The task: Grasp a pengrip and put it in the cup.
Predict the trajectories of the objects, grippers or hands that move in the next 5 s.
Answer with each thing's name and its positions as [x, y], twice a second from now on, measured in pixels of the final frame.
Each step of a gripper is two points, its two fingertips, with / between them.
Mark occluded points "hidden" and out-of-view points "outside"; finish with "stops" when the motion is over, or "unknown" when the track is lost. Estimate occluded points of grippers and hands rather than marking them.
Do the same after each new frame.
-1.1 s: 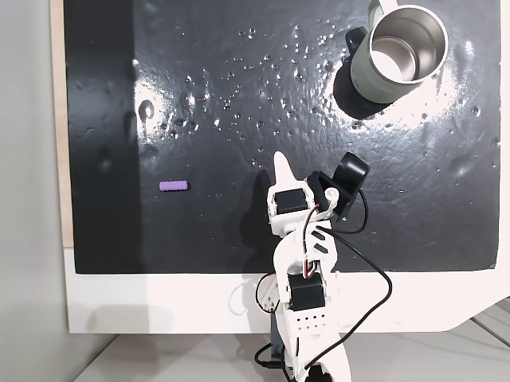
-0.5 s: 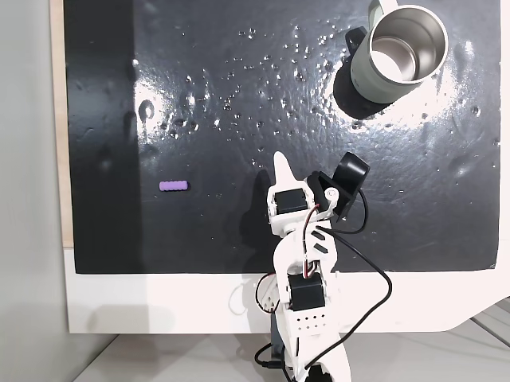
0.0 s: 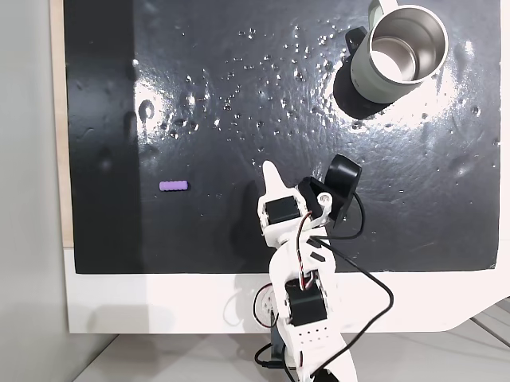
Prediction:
gripper: [275, 163]/[275, 163] [255, 157]/[255, 157] [193, 154]/[193, 154] [165, 197]/[156, 161] [167, 207]/[162, 168] [171, 203]/[169, 170] [175, 197]/[175, 168] [181, 187]/[181, 178] [170, 183]/[169, 182] [137, 180]/[137, 179] [150, 157]/[149, 156]

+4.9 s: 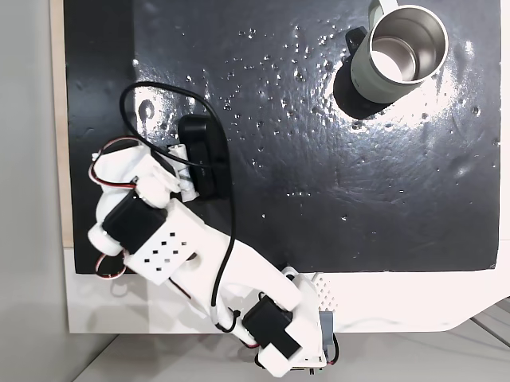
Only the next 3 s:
purple pen grip: hidden hidden hidden [383, 70] [420, 38] [401, 50] [391, 61]
gripper: [139, 167]/[139, 166] [227, 108]/[227, 106] [316, 81]/[316, 79] [407, 73]/[408, 72] [440, 35]/[441, 34] [441, 35]/outside [440, 46]/outside

